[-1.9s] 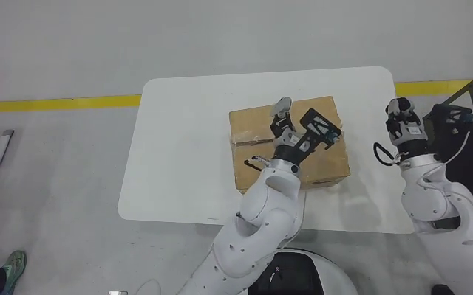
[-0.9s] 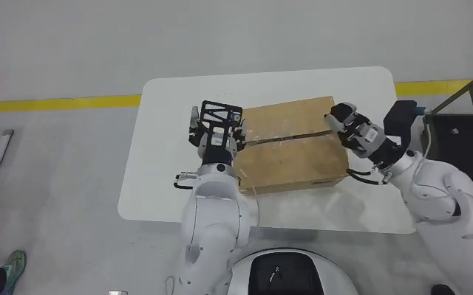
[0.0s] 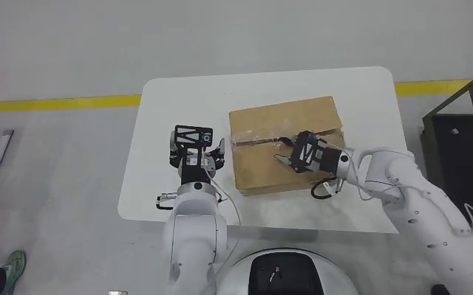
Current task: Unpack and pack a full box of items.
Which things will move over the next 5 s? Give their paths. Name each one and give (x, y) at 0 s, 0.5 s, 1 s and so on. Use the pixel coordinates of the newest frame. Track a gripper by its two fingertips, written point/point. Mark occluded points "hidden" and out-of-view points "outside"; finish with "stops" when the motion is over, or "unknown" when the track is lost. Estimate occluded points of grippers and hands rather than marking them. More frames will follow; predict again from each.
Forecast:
robot's left gripper: (169, 136)/(227, 141) (168, 136)/(226, 141) (167, 138)/(224, 143) (166, 141)/(223, 145) (170, 139)/(227, 144) (170, 139)/(227, 145) (157, 142)/(214, 142) (157, 144)/(214, 144) (159, 143)/(215, 144) (162, 143)/(218, 144) (165, 140)/(221, 143)
robot's right gripper: (274, 158)/(283, 135) (280, 154)/(288, 134) (275, 154)/(286, 125) (277, 128)/(277, 127) (300, 110)/(300, 110) (287, 123)/(312, 95) (278, 139)/(309, 96) (266, 135)/(283, 106) (270, 124)/(273, 118) (279, 105)/(280, 105) (279, 97)/(279, 97)

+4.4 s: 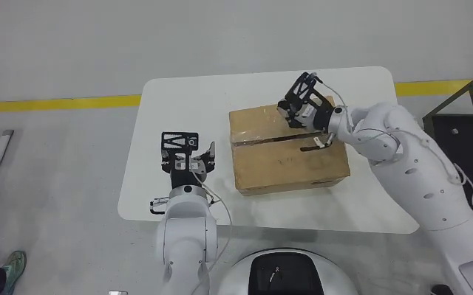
clear packing tape strip: (257, 126) (262, 128) (266, 130) (271, 133) (276, 136) (278, 138) (280, 139) (284, 140) (287, 141) (290, 142) (291, 142)
robot's left gripper: (161, 143)/(217, 144) (164, 141)/(220, 143) (171, 139)/(226, 142) (196, 128)/(252, 138) (242, 123)/(258, 128) (261, 132)/(262, 132) (260, 136)/(260, 136) (261, 136)/(261, 136) (253, 131)/(275, 141) (237, 125)/(285, 143) (223, 118)/(278, 135)
robot's right gripper: (278, 109)/(278, 109) (282, 98)/(282, 98) (293, 113)/(293, 113) (302, 120)/(302, 120) (307, 124)/(308, 124) (309, 126)/(310, 125) (309, 125)/(313, 121) (333, 121)/(343, 115) (346, 122)/(360, 115) (355, 130)/(372, 120) (349, 131)/(356, 126)

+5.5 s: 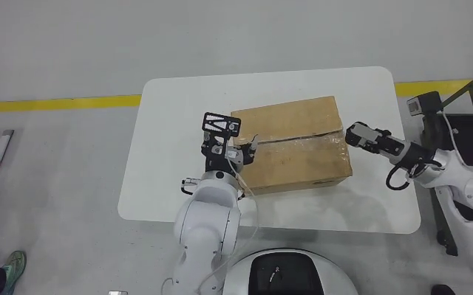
robot's left gripper: (206, 127)/(261, 138) (207, 128)/(262, 140) (203, 131)/(258, 142) (202, 133)/(258, 144) (204, 133)/(259, 145) (207, 132)/(262, 145) (217, 129)/(271, 145) (273, 132)/(287, 139) (282, 135)/(282, 135) (274, 135)/(274, 135) (274, 135)/(275, 136)
robot's right gripper: (353, 128)/(347, 133) (334, 137)/(345, 152) (313, 137)/(328, 145) (316, 134)/(316, 135) (311, 126)/(311, 126) (321, 130)/(322, 130) (328, 133)/(329, 133) (327, 134)/(327, 134) (328, 134)/(328, 134) (326, 134)/(333, 134) (343, 132)/(352, 133)

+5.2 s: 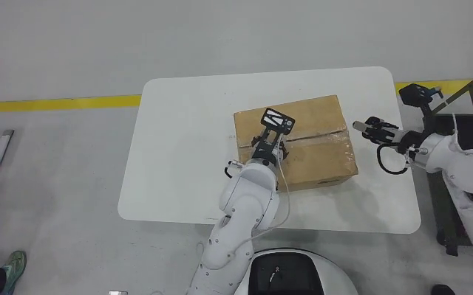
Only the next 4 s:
brown cardboard box: (294, 145) (294, 145) (294, 145) (294, 145) (294, 145) (290, 145) (274, 149) stops
clear packing tape strip: (296, 140) (296, 140) (296, 140) (296, 140) (296, 140) (292, 141) (276, 144) stops
robot's left gripper: (266, 129)/(285, 137) (215, 119)/(271, 133) (161, 141)/(219, 141) (177, 140)/(233, 145) (184, 136)/(239, 144) (184, 130)/(241, 139) (179, 118)/(243, 128) (186, 133)/(251, 145) (186, 133)/(251, 145)
robot's right gripper: (352, 124)/(365, 127) (341, 108)/(342, 108) (260, 131)/(260, 131) (281, 134)/(281, 133) (339, 120)/(340, 120) (352, 134)/(353, 134) (351, 121)/(351, 121) (384, 123)/(391, 120) (365, 138)/(419, 117)

